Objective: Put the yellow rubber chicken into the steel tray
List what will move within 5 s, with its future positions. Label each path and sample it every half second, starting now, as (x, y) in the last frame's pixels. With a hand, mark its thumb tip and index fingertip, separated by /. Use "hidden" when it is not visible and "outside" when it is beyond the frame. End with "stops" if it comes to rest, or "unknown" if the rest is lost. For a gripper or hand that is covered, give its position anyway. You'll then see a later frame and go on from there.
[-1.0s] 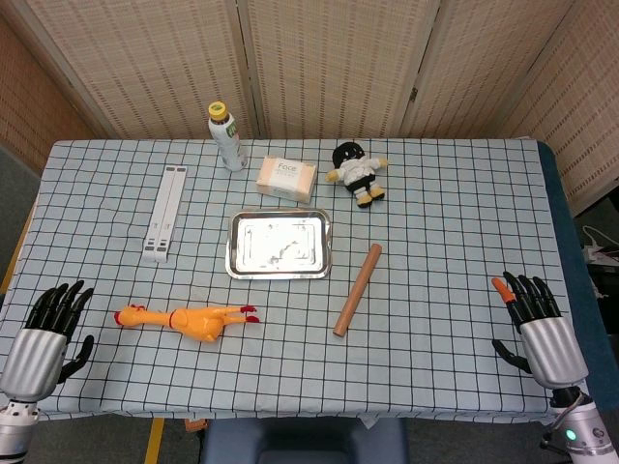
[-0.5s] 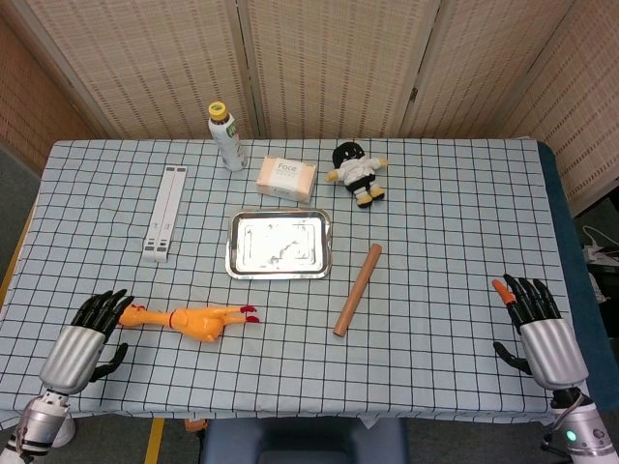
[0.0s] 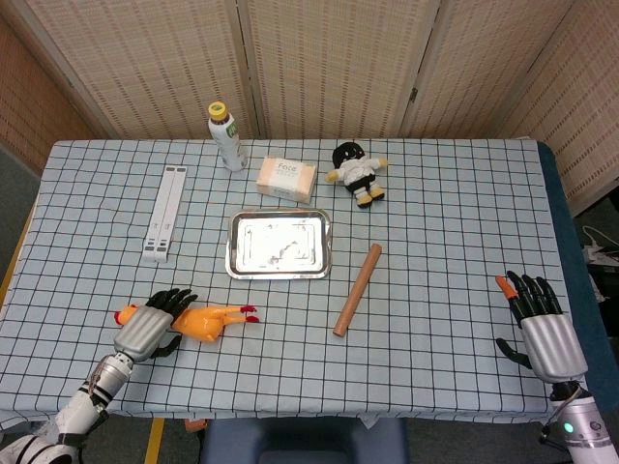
yellow rubber chicken: (192, 321) (192, 320) (206, 314) (254, 330) (271, 321) (274, 319) (273, 316) (274, 317) (271, 315) (275, 318) (277, 317)
left robot hand: (179, 337)/(196, 297) (183, 333)/(192, 308) (199, 326)/(207, 302) (243, 340)/(256, 317) (262, 330)/(275, 307) (266, 327)/(280, 305) (266, 324)/(280, 301) (265, 325)/(279, 301) (266, 323)/(279, 300) (270, 326)/(282, 303) (272, 325)/(283, 302)
right robot hand: (498, 340)/(498, 277) (499, 339)/(500, 276) (484, 342)/(484, 280) (388, 359)/(367, 290) (342, 348)/(318, 284) (315, 344)/(299, 296) (302, 339)/(291, 298) (306, 334)/(293, 298) (313, 344)/(289, 289) (307, 343)/(291, 298) (306, 337)/(294, 298)

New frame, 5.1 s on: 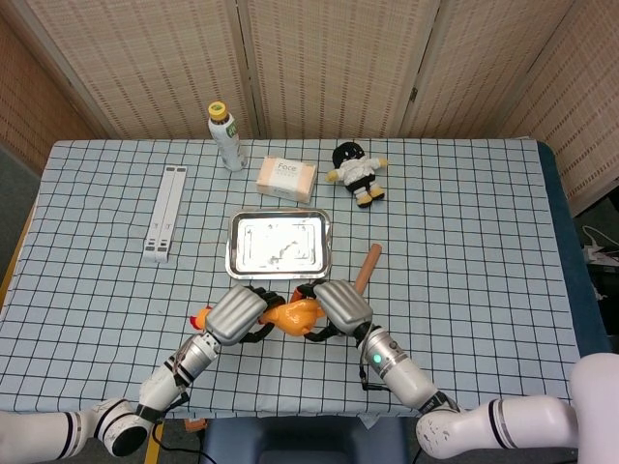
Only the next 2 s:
yellow rubber chicken: (277, 317) (269, 308) (270, 274) (274, 249) (278, 252)
left robot hand: (272, 325)/(283, 302) (263, 317)/(274, 292) (264, 282)/(273, 259) (269, 258)/(282, 227) (271, 251)/(287, 212)
right robot hand: (306, 335)/(294, 297) (326, 335)/(300, 271) (387, 317)/(368, 246) (399, 311)/(382, 242) (402, 307)/(387, 237)

